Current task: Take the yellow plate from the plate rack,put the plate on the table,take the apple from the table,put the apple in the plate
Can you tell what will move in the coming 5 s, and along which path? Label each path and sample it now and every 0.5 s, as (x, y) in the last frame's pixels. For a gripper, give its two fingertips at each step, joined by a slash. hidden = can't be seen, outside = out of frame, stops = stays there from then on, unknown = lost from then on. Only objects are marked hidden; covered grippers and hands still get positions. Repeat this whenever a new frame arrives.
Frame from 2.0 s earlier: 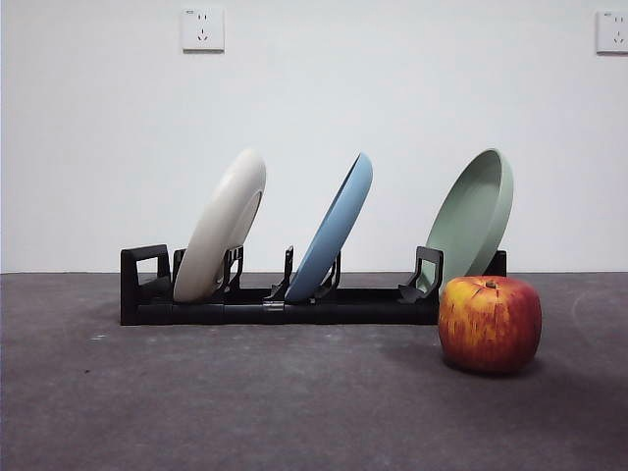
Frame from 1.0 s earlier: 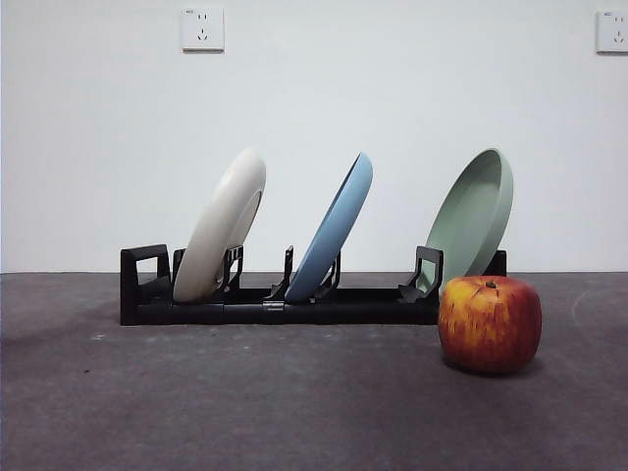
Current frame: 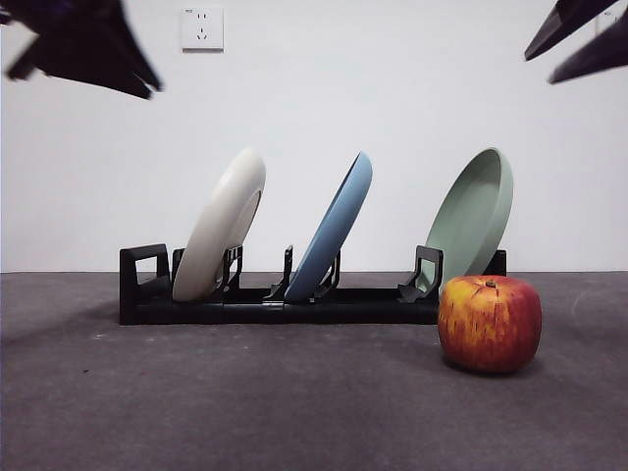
pale yellow plate: (220, 225) (220, 225) (220, 224) (224, 203) (185, 71) (153, 4) (186, 224) (212, 349) (217, 365) stops
left gripper: (150, 97)/(162, 89) (221, 132)/(252, 114) (230, 166)/(261, 154) (243, 137)/(259, 133) outside outside (272, 303)/(278, 314) (276, 354)/(296, 377) outside outside outside
right gripper: (526, 59)/(549, 81) (517, 57)/(553, 93) (517, 57)/(553, 93) (517, 57)/(553, 93) (517, 57)/(553, 93) (517, 57)/(553, 93) (517, 57)/(553, 93) (515, 52)/(557, 95) (483, 64)/(551, 99) (447, 223)/(524, 228) (429, 320)/(507, 308)

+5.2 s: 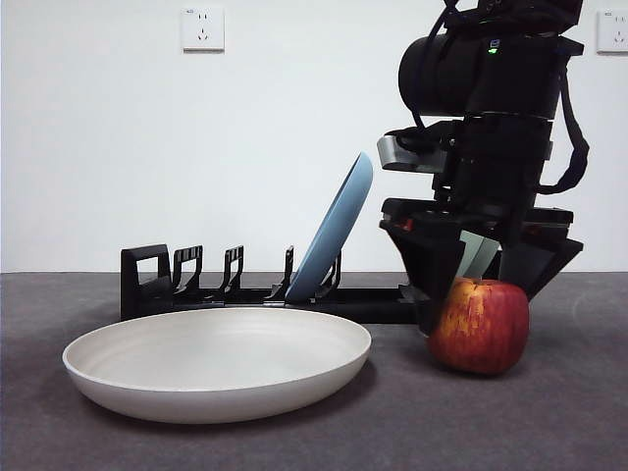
red and yellow apple: (479, 326) (474, 263) (333, 210) (247, 292) (239, 327) (234, 327) stops
right gripper: (425, 335)/(503, 320) (422, 274)/(499, 254) (283, 214)/(364, 204) (194, 300)/(278, 284) (184, 338)/(276, 320) (179, 273)/(281, 270) (253, 113)/(324, 129) (371, 12)/(396, 26) outside (616, 20)/(621, 28) outside

